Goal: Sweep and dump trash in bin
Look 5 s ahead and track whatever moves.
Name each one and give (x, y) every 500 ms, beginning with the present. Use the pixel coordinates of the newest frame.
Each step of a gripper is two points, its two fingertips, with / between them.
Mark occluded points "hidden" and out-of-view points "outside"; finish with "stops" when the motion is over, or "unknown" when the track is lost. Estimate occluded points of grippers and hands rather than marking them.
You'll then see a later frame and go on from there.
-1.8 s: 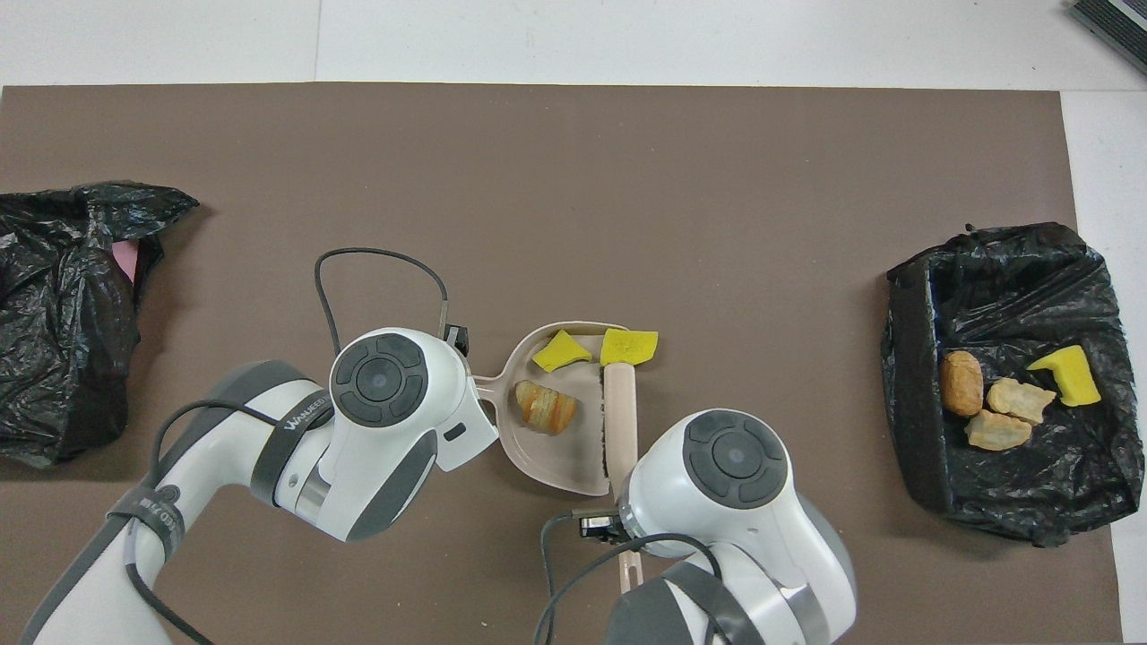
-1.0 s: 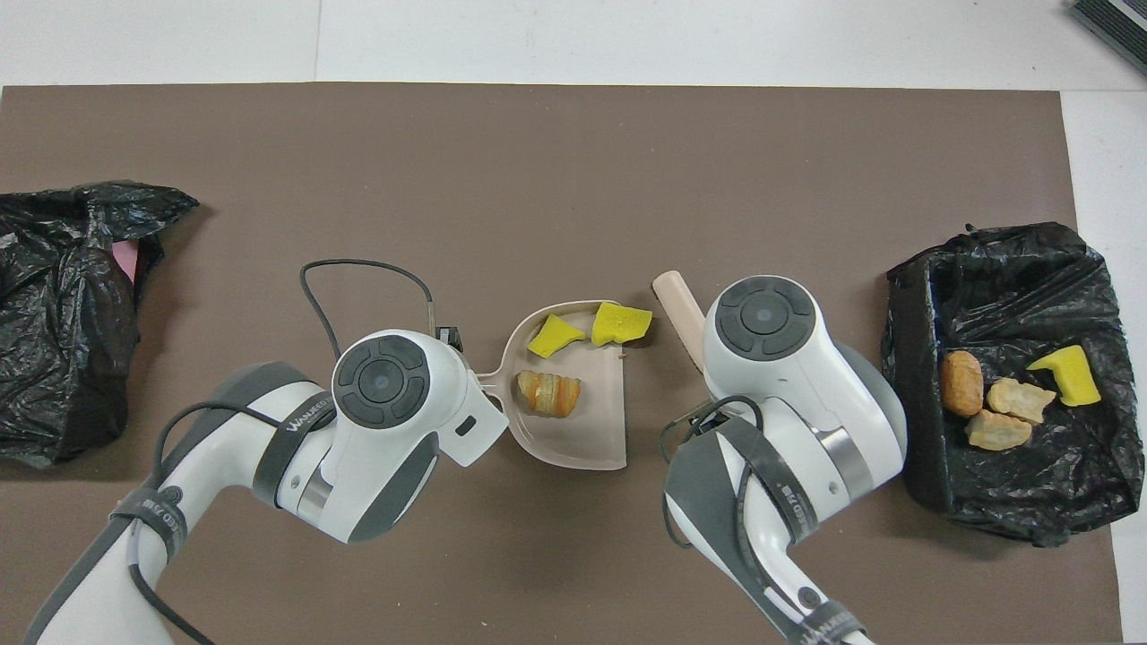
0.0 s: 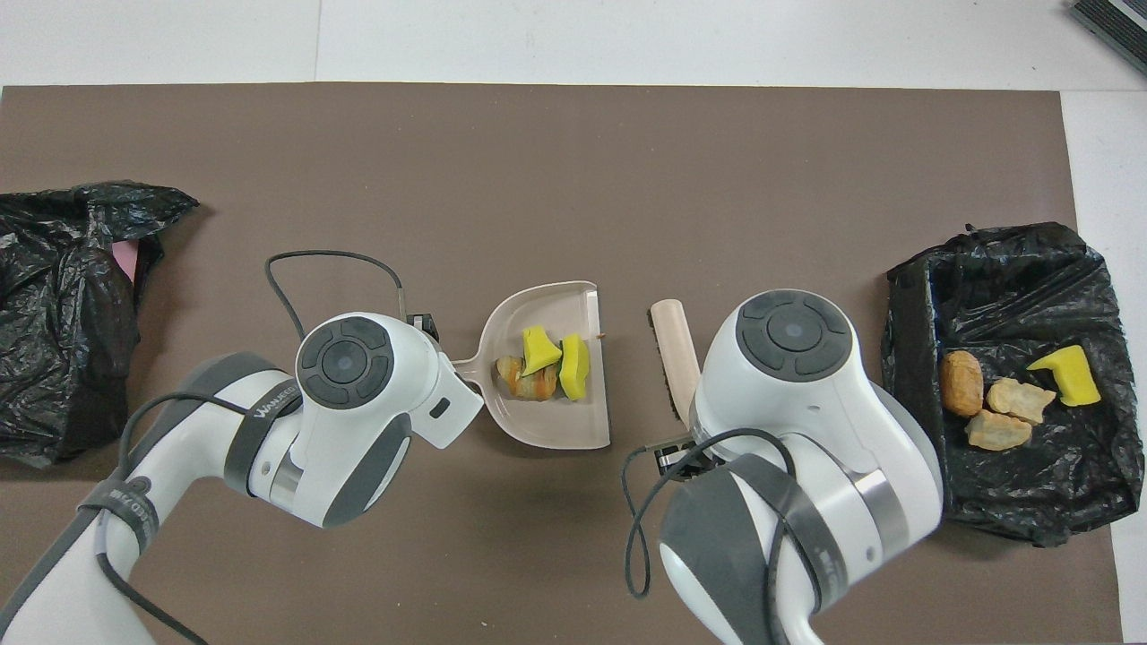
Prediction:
beige dustpan: (536, 366) (499, 323) (437, 283) (320, 263) (146, 295) (41, 330) hidden hidden hidden hidden (30, 273)
beige hand brush: (692, 398) (661, 477) (628, 516) (609, 531) stops
small yellow sponge piece: (539, 349) (500, 307) (434, 267) (317, 245) (139, 274) hidden hidden (9, 285) (13, 285) (15, 289) hidden
large yellow sponge piece: (573, 366) (538, 326) (476, 287) (361, 267) (183, 302) (42, 337) hidden (32, 324) (31, 330) (31, 333) hidden
brown croissant piece: (525, 378) (490, 339) (429, 302) (314, 285) (139, 319) hidden hidden (5, 321) (5, 328) (5, 333) hidden
robot's left gripper: (438, 381)/(436, 359) (402, 346)/(399, 324) (343, 305)/(339, 283) (217, 283)/(216, 259) (24, 312)/(25, 286) outside outside outside outside outside outside
robot's right gripper: (720, 466)/(699, 471) (689, 561)/(667, 561) (624, 596)/(603, 597) (620, 591)/(601, 592) (629, 583)/(578, 585) (663, 480)/(590, 475) (735, 376)/(657, 378) (850, 322)/(758, 318) (1017, 339)/(914, 314) outside/(1094, 344) outside/(1059, 288)

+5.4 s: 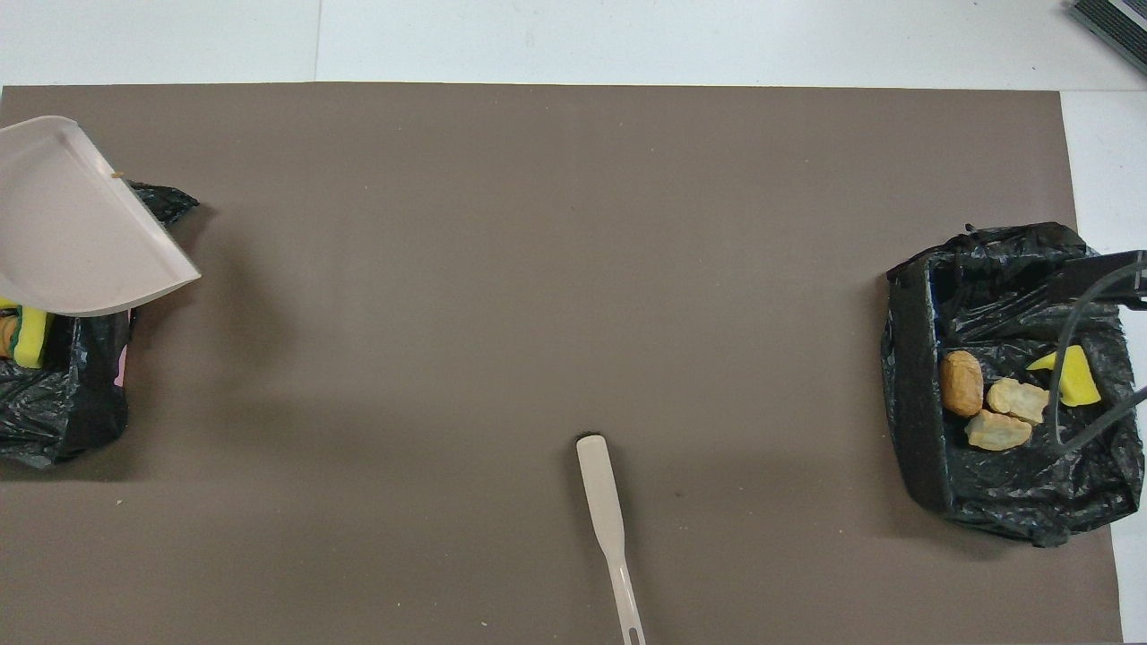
beige dustpan: (72, 224) (212, 197) (379, 208) (485, 226) (573, 261) (597, 279) stops
robot's left gripper: outside (129, 296)/(102, 280) (330, 314)/(303, 304) (462, 334)/(436, 327) (567, 344)/(544, 341) (593, 350)/(563, 347) (537, 291)/(467, 294) (417, 229)/(345, 233) (295, 223)/(222, 225) (209, 240)/(132, 241) (141, 287)/(48, 282)
robot's right gripper: outside/(1060, 291) (1114, 344)/(1008, 328) stops

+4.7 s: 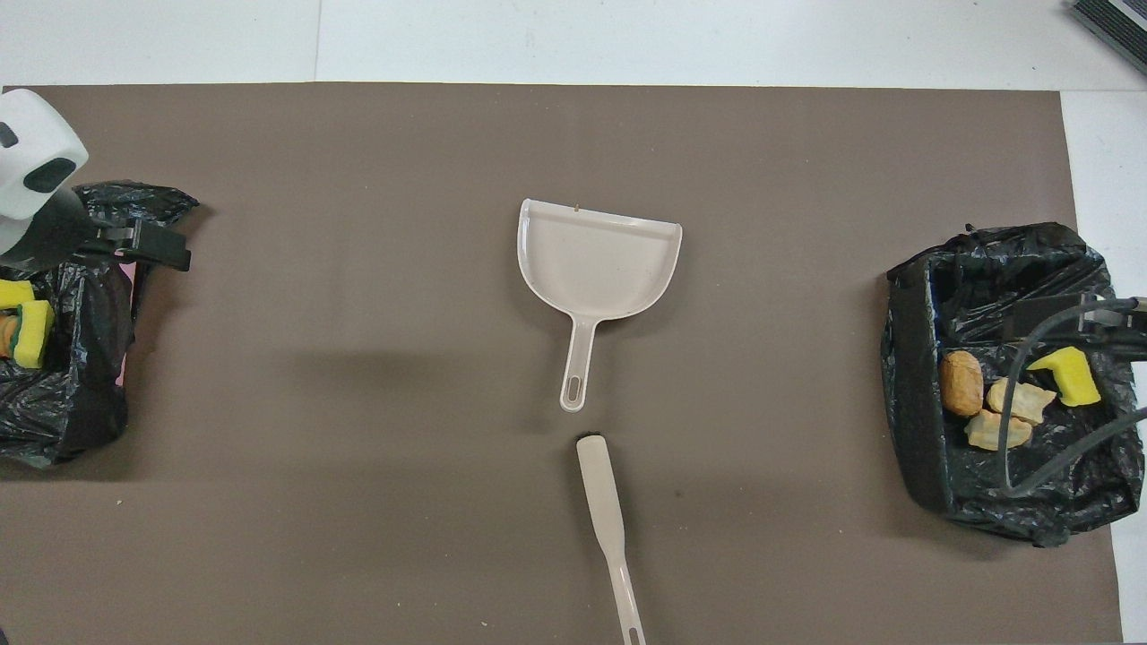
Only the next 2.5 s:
robot's left gripper: (181, 258)/(96, 256) (86, 299)/outside (85, 335)/outside (76, 348)/outside (63, 346)/outside (63, 344)/outside

